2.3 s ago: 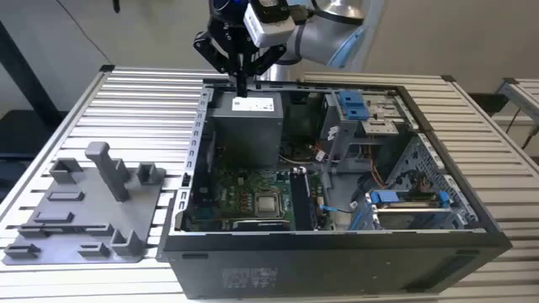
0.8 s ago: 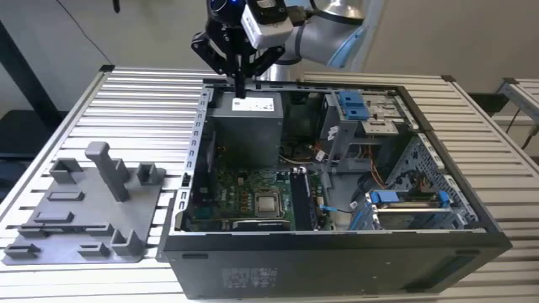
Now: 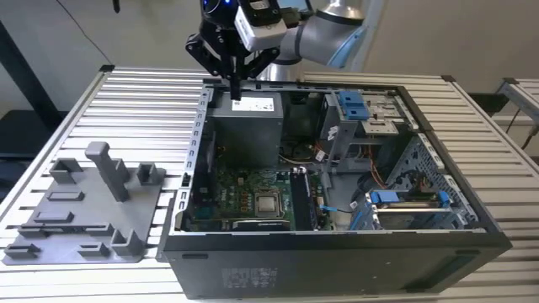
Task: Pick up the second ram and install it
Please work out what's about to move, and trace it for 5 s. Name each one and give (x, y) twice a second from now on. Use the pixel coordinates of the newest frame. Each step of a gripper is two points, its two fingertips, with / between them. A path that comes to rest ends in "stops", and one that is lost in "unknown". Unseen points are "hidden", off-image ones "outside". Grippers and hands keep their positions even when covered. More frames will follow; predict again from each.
gripper: (237, 97)/(237, 96) (233, 97)/(233, 97) (229, 98)/(228, 98) (223, 99)/(222, 99) (217, 100)/(216, 100) (211, 101)/(211, 101) (206, 102)/(206, 102) (201, 103)/(201, 103) (196, 104)/(196, 103) (191, 104)/(191, 104) (187, 106)/(186, 106)

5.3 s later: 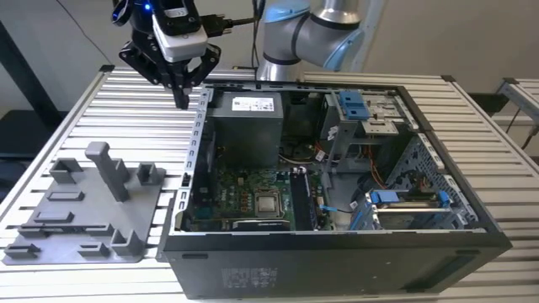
gripper: (184, 106)/(184, 106) (179, 108)/(179, 108) (173, 109)/(173, 109) (166, 111)/(166, 111) (159, 113)/(158, 113) (152, 114)/(151, 114) (144, 116)/(144, 116) (137, 117)/(137, 117) (130, 119)/(129, 119) (122, 120)/(122, 120) (115, 122)/(114, 122)

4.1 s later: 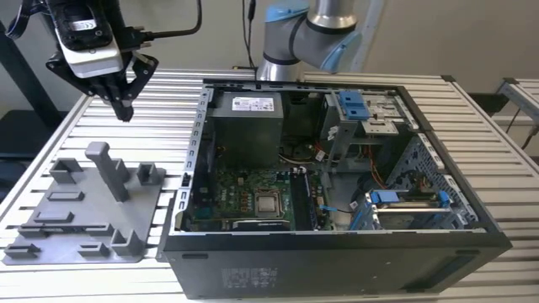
gripper: (128, 119)/(128, 119) (121, 121)/(121, 121) (113, 122)/(113, 122) (105, 124)/(105, 124) (97, 125)/(96, 125) (87, 126)/(86, 126) (77, 127)/(77, 127) (69, 128)/(68, 128) (61, 129)/(61, 129) (53, 130)/(53, 130) (45, 132)/(44, 132)

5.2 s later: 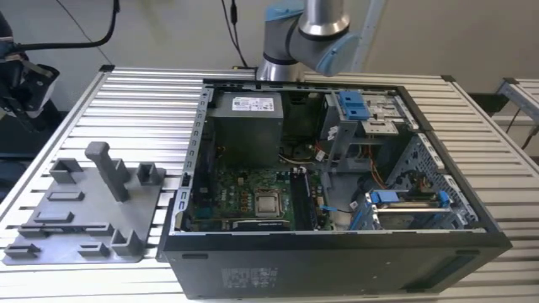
gripper: (41, 132)/(41, 132) (33, 133)/(33, 133) (31, 134)/(30, 134) (30, 136)/(29, 136) (26, 142)/(26, 142) (24, 147)/(24, 147) (24, 150)/(23, 150) (20, 156)/(20, 156) (14, 165)/(14, 165) (11, 169)/(10, 169) (10, 169)/(9, 169)

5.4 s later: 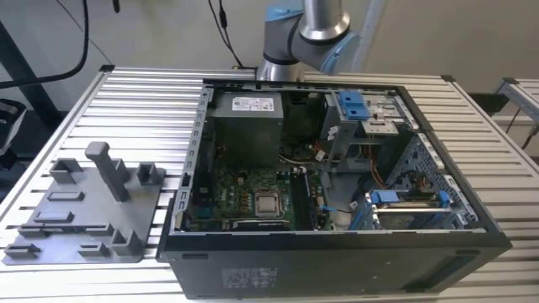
gripper: (9, 169)/(9, 169) (9, 169)/(9, 169) (8, 170)/(8, 170) (6, 171)/(5, 171) (3, 172)/(2, 172) (0, 173)/outside outside stops

